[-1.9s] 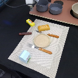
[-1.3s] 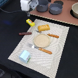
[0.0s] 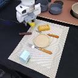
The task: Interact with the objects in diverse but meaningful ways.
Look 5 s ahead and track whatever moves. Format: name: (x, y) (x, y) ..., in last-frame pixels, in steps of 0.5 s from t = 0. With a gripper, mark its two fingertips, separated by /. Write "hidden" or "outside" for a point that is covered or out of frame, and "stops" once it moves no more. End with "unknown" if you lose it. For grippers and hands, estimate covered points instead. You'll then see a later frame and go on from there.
yellow butter box: (30, 23) (30, 23) (31, 23) (31, 21) (29, 24) (23, 30) (19, 35) (17, 38) (17, 40) (19, 43) (20, 45)
gripper: (29, 23)/(32, 21) (30, 24)/(32, 23) (30, 24)/(33, 23) (31, 21)/(34, 20) (28, 25)/(32, 24) (21, 32)/(25, 31) (17, 36)/(21, 36) (15, 39)/(19, 39) (15, 42)/(19, 41) (16, 44)/(20, 44) (16, 45)/(20, 45)

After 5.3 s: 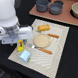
brown toy sausage: hidden (25, 35) (25, 35) (25, 35) (25, 35) (25, 35) (25, 35) hidden hidden (34, 22) (39, 16)
gripper: (16, 43)/(20, 42) (20, 35)/(25, 35) (25, 32)/(28, 30) (27, 30)/(29, 28) (28, 30)/(29, 28) (27, 32)/(28, 29) (27, 33)/(28, 30) (27, 34)/(28, 31) (27, 34)/(28, 32) (34, 27)/(34, 25) (41, 15)/(41, 13)

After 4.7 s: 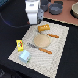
brown toy sausage: (34, 22) (42, 11) (47, 8) (50, 6) (52, 3) (54, 2) (55, 1) (57, 4) (57, 7) (56, 10) (56, 10)
gripper: (37, 22)/(37, 20) (44, 11)/(44, 9) (50, 8)/(50, 6) (55, 5)/(54, 3) (57, 2)/outside outside (60, 0)/outside (61, 3)/(60, 1) (61, 5)/(60, 3) outside outside

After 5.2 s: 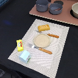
gripper: outside outside outside (61, 1)/outside (61, 2)/outside (61, 2)/outside (60, 4)/(59, 2) (58, 9)/(57, 6) (54, 14)/(53, 11) (51, 18)/(50, 16) (48, 22)/(47, 20)

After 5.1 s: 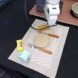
toy bread loaf: (44, 28) (44, 28) (44, 28) (44, 27) (43, 25) (37, 25) (32, 27) (28, 31) (27, 34) stops
gripper: (48, 23)/(47, 20) (45, 26)/(44, 23) (44, 28)/(43, 26) (44, 28)/(44, 26) (43, 25)/(43, 23) (37, 25)/(37, 22) (32, 27)/(33, 24) (28, 31)/(28, 28) (26, 35)/(27, 32) (27, 35)/(27, 32) (27, 30)/(27, 27)

